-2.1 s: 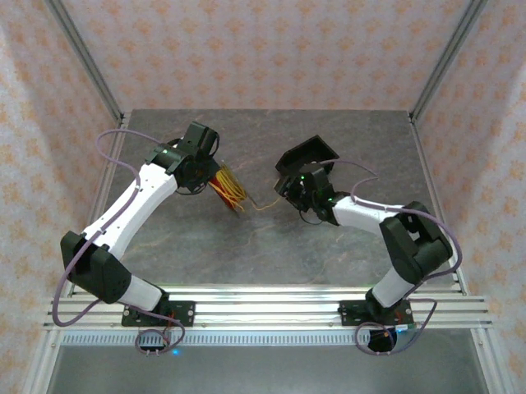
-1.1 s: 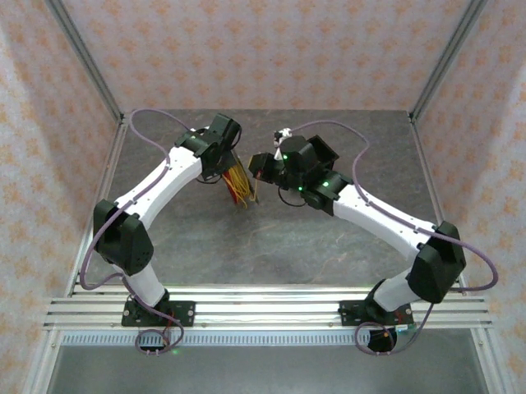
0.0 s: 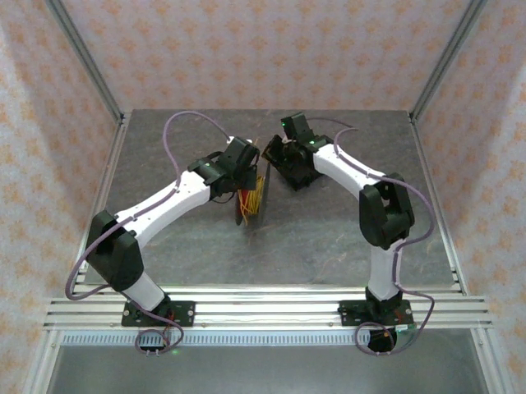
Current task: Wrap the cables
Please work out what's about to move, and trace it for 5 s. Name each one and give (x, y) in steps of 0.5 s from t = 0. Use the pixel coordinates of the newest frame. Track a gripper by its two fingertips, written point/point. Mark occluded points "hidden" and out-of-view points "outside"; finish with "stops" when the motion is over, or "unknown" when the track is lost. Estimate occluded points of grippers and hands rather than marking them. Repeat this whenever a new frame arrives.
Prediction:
dark grey spool: (251, 194) (250, 199) (254, 195) (253, 195) (251, 194) (251, 194) (252, 191) (256, 187) (261, 184) (265, 185) (265, 195)
yellow cable: (251, 195) (250, 199) (252, 195) (252, 195) (251, 194) (252, 194) (252, 191) (256, 186) (261, 183) (264, 185) (265, 195)
robot's left gripper: (245, 174)/(247, 174) (244, 179)/(245, 179) (245, 175)/(247, 175) (245, 175)/(246, 175) (242, 173)/(243, 174) (243, 175)/(245, 175) (224, 178)/(251, 173) (230, 181)/(252, 167) (237, 181)/(257, 168) (244, 181)/(262, 169) (254, 157)/(270, 161)
robot's right gripper: (265, 157)/(265, 157) (260, 167)/(260, 168) (261, 168)/(268, 173) (263, 133)/(280, 146) (261, 154)/(282, 167) (261, 172)/(267, 174) (267, 171)/(268, 171) (264, 159)/(265, 159) (271, 161)/(272, 161) (273, 162)/(274, 162) (272, 173)/(273, 173)

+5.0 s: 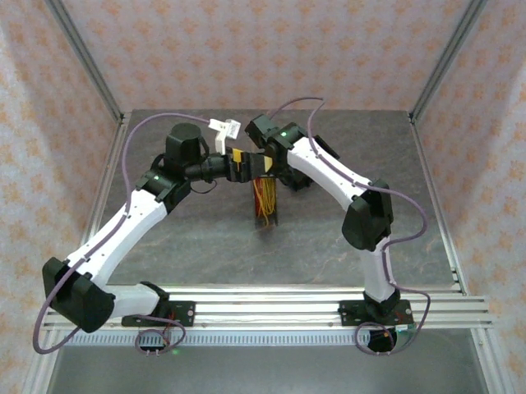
dark grey spool: (265, 195) (265, 196) (264, 204) (261, 206) (258, 204) (272, 182) (283, 164) (289, 155) (272, 167) (256, 178) (245, 186)
yellow cable: (265, 195) (265, 197) (265, 204) (264, 206) (263, 204) (276, 183) (287, 166) (294, 154) hidden hidden hidden
robot's left gripper: (254, 157)/(270, 161) (225, 144)/(239, 141) (235, 163)/(249, 159) (242, 163)/(250, 161) (243, 160)/(243, 160) (241, 170)/(241, 170) (253, 170)/(253, 170) (263, 170)/(263, 170) (245, 173)/(250, 163) (164, 162)/(185, 143) (160, 173)/(183, 155)
robot's right gripper: (272, 173)/(273, 173) (272, 174)/(273, 174) (268, 181)/(269, 181) (265, 183)/(266, 182) (263, 181)/(264, 181) (293, 164)/(294, 164) (310, 150)/(311, 150) (305, 150)/(306, 151) (294, 151)/(295, 151) (247, 166)/(248, 165) (231, 181)/(231, 180)

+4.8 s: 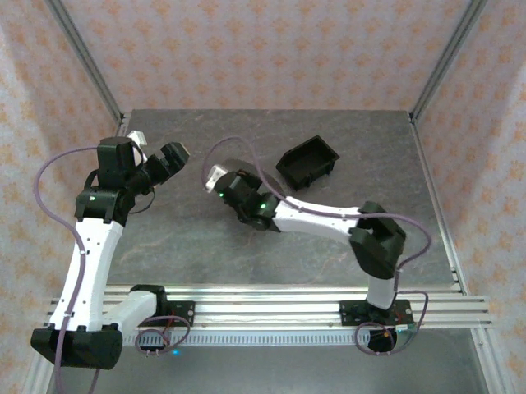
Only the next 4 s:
robot's left gripper: (161, 171)/(183, 153) (155, 175)/(180, 157) (146, 184)/(173, 166) (133, 186)/(162, 170) (135, 202)/(163, 187) (142, 205)/(171, 196) (147, 189)/(175, 181) (148, 187)/(177, 181) (154, 182)/(182, 178)
robot's right gripper: (239, 175)/(239, 174) (221, 188)/(224, 177) (219, 221)/(227, 193) (230, 217)/(251, 191) (314, 184)/(347, 180) (361, 183)/(390, 195) (362, 167)/(391, 178) (369, 170)/(398, 180) (356, 183)/(383, 190)

